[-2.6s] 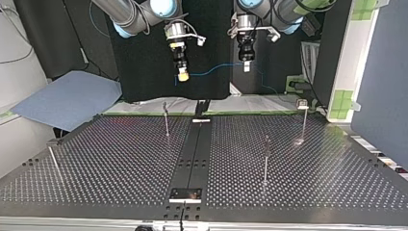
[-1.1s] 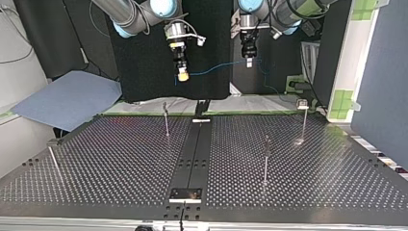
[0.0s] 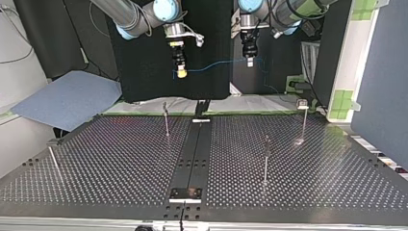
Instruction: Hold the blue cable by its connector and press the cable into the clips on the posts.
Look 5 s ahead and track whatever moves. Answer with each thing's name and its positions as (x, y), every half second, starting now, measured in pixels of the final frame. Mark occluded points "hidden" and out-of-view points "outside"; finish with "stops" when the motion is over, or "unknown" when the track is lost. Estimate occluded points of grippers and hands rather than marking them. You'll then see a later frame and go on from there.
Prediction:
blue cable with connector: (241, 60) (244, 63) (245, 77) (249, 83) (254, 90) (257, 97) (259, 103) (260, 110) (262, 118) (263, 125) (264, 130)
robot's left gripper: (250, 65) (256, 67) (260, 82) (268, 92) (271, 98) (275, 105) (279, 109) (273, 118) (272, 123) (278, 134) (285, 139)
robot's right gripper: (182, 72) (182, 83) (180, 92) (188, 97) (196, 107) (201, 112) (201, 117) (202, 123) (201, 131) (208, 136) (206, 144)

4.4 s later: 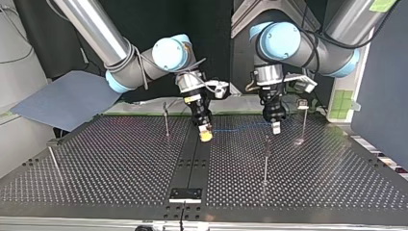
blue cable with connector: (263, 124) (264, 129) (266, 134) (266, 137) (265, 139) (264, 141) (264, 143) (263, 145) stops
robot's left gripper: (277, 132) (284, 137) (284, 145) (293, 151) (291, 158) (299, 166) (287, 173) (288, 176) (289, 175) (284, 165) (280, 146)
robot's right gripper: (207, 133) (207, 143) (206, 144) (207, 144) (203, 147) (198, 150) (187, 156) (182, 157) (183, 157) (185, 156) (186, 155)

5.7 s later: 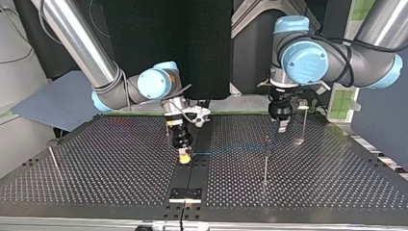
robot's left gripper: (279, 125) (281, 128) (276, 128) (277, 130) (269, 133) (249, 136) (251, 143) (251, 156) (253, 160) stops

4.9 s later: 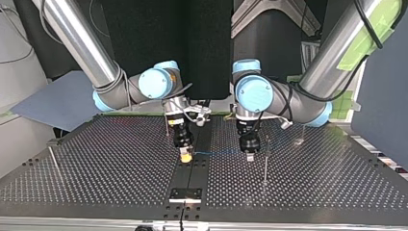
blue cable with connector: (259, 149) (259, 149) (259, 149) (259, 149) (258, 148) (258, 146) (256, 142) (254, 140) (252, 140) (250, 138) (249, 138)
robot's left gripper: (251, 159) (251, 160) (252, 159) (254, 159) (250, 159) (236, 151) (224, 133) (223, 119) (215, 109) (207, 100) (200, 96)
robot's right gripper: (188, 154) (188, 154) (188, 154) (188, 154) (188, 153) (183, 142) (178, 127) (175, 113) (171, 105) (162, 94) (160, 89)

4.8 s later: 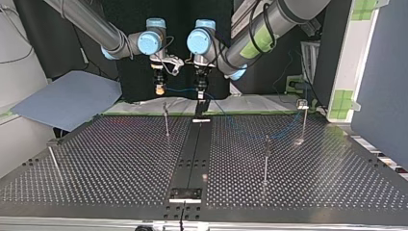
blue cable with connector: (249, 137) (248, 139) (246, 140) (244, 139) (242, 137) (241, 136) (239, 134) (238, 139) (237, 138) (237, 135) (235, 138)
robot's left gripper: (201, 97) (198, 96) (193, 102) (186, 103) (180, 102) (182, 100) (180, 101) (176, 103) (177, 105) (178, 107) (172, 115)
robot's right gripper: (162, 88) (156, 91) (144, 95) (144, 99) (145, 98) (143, 101) (141, 105) (142, 104) (144, 99) (137, 101) (131, 108)

